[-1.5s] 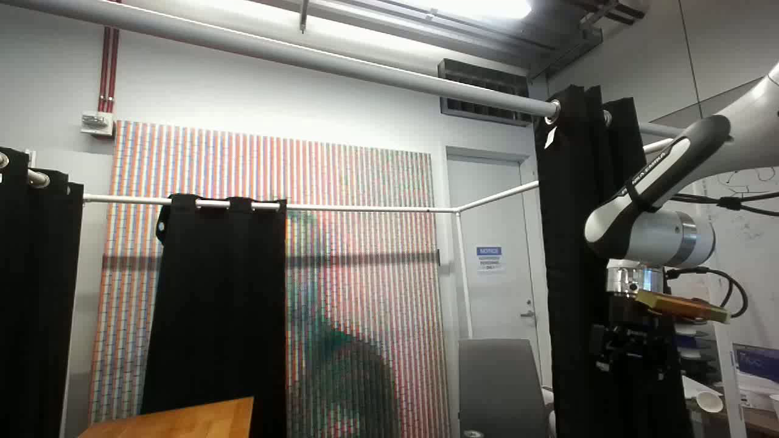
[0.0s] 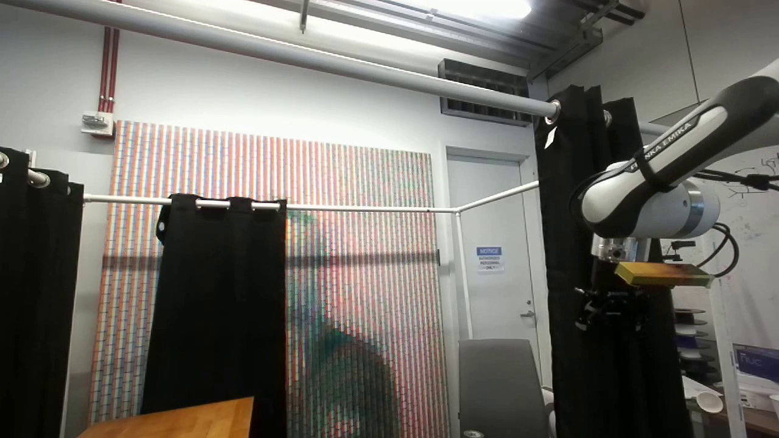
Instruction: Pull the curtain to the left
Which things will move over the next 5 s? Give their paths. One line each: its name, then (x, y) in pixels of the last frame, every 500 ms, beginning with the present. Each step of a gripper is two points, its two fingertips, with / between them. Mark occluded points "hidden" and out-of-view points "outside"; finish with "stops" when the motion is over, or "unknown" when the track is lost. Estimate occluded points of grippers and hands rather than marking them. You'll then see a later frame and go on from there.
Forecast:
black curtain with white tag: (607, 270) (607, 270) (607, 270) (607, 270) (607, 270) (608, 270) (610, 270) (610, 270) (606, 270) (589, 268) (563, 263)
gripper: (627, 340)/(587, 341) (611, 288)/(571, 291) (613, 253)/(572, 256) (626, 246)/(583, 250) (629, 246)/(586, 252) (620, 250)/(588, 255) (607, 252)/(600, 254) (605, 253)/(604, 253) (588, 256)/(587, 256) (531, 259)/(530, 260) (501, 264)/(500, 265)

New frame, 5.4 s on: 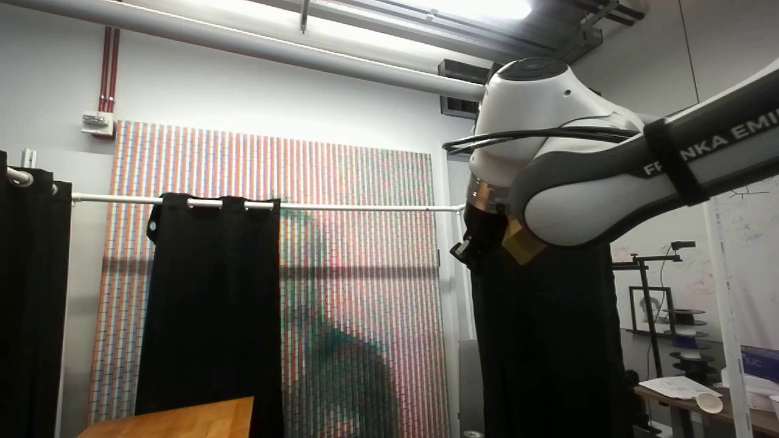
black curtain with white tag: (544, 260) (509, 257) (477, 253) (460, 251) (453, 251) (465, 250) (490, 250) (494, 250) (492, 251) stops
gripper: (473, 267)/(472, 268) (424, 273)/(423, 274) (384, 276)/(383, 277) (362, 275)/(361, 277) (355, 276)/(355, 277) (362, 295)/(361, 303) (371, 358)/(359, 394) (403, 339)/(378, 373) (474, 316)/(444, 344) (527, 315)/(489, 338) (560, 305)/(524, 322)

